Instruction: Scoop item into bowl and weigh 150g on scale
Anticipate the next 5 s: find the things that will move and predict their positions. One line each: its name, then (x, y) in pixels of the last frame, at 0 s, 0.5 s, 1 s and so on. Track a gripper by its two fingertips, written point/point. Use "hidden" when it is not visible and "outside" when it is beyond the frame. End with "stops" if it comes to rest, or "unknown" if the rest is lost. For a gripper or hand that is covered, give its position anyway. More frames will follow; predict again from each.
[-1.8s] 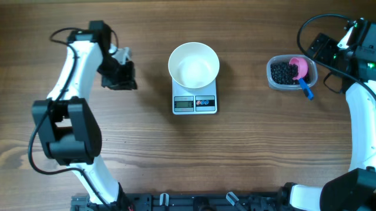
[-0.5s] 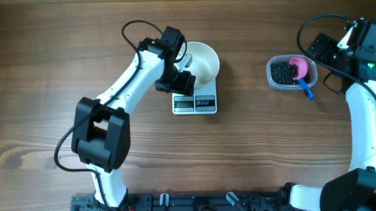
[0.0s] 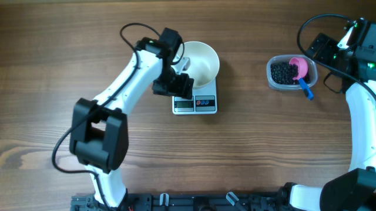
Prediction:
robot's left gripper: (170, 93)/(189, 97) (119, 69)/(145, 71) (138, 55)/(159, 80) (148, 77)/(158, 102) (158, 74)/(160, 101) stops
robot's right gripper: (312, 44)/(341, 59) (312, 44)/(341, 59) (312, 44)/(341, 59) (312, 44)/(341, 59) (312, 44)/(341, 59) (312, 44)/(341, 59) (312, 44)/(341, 59) (312, 44)/(341, 59) (325, 42)/(340, 50) (324, 72)/(345, 90) (304, 93)/(313, 101)

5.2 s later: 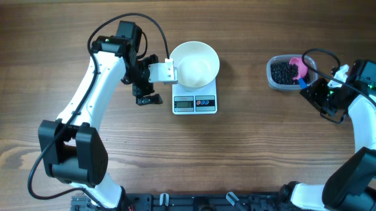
pink scoop with blue handle: (301, 75) (307, 68) (311, 64) (305, 69) (300, 67) stops
robot's right gripper: (301, 92)/(308, 98) (308, 92)/(309, 92) (316, 79)/(317, 79) (318, 82)/(319, 82) (315, 83)/(316, 82) (297, 62)/(298, 62) (294, 53)/(306, 53) (284, 55)/(295, 53) (295, 64)/(301, 64) (293, 58)/(301, 57) (300, 61)/(301, 61)

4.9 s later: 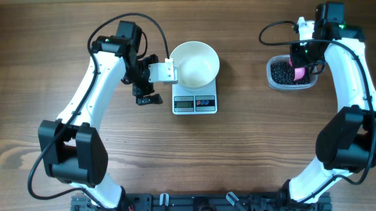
pink scoop with blue handle: (298, 69) (299, 70) (296, 69) (295, 71) (300, 67) (305, 63) (303, 57) (280, 50) (241, 44) (215, 47) (211, 48)
robot's right gripper: (297, 61)/(298, 61) (299, 62)/(300, 62) (292, 64)/(293, 64) (302, 69)/(303, 69) (321, 70)/(321, 70) (321, 64)/(321, 64) (321, 60)/(321, 60) (304, 51)/(304, 52) (252, 43)/(252, 43) (226, 45)/(226, 45) (223, 43)/(223, 43)

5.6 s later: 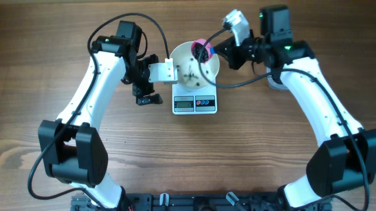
pink scoop with blue handle: (205, 50) (204, 47) (203, 45) (201, 45) (198, 48) (199, 48) (203, 49) (213, 40) (270, 44) (313, 69) (313, 59)
robot's right gripper: (215, 49)/(216, 48) (214, 46)/(214, 45) (211, 47)/(212, 46) (209, 48)/(209, 47) (207, 48)/(207, 48) (208, 47)/(208, 47) (213, 48)/(214, 48) (220, 38)/(220, 38) (283, 40)/(284, 40) (323, 66)/(324, 67) (320, 56)/(321, 56)

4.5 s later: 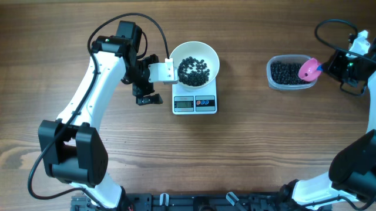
pink scoop with blue handle: (313, 69) (313, 59) (312, 72) (298, 73) (298, 72) (297, 71) (300, 72) (305, 70) (305, 69) (295, 59) (238, 48)
robot's right gripper: (323, 66)/(324, 67) (320, 56)/(321, 56) (312, 63)/(313, 63) (290, 68)/(290, 68) (294, 66)/(294, 66) (304, 67)/(304, 67) (310, 69)/(310, 69) (319, 71)/(319, 71) (321, 69)/(321, 69) (309, 59)/(309, 59) (253, 45)/(253, 45)

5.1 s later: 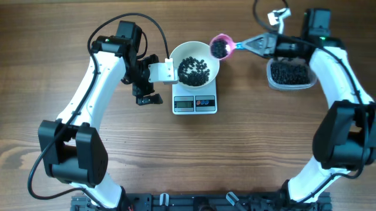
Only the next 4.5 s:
pink scoop with blue handle: (227, 46) (214, 51) (200, 55) (200, 57) (199, 57) (199, 56) (199, 54) (201, 51) stops
robot's right gripper: (242, 45)/(242, 45) (213, 51)/(213, 51) (212, 52)/(212, 52) (210, 56)/(210, 56) (212, 55)/(212, 55) (210, 53)/(210, 53) (204, 56)/(204, 55) (206, 49)/(206, 48) (208, 51)/(208, 50) (203, 55)/(203, 54)

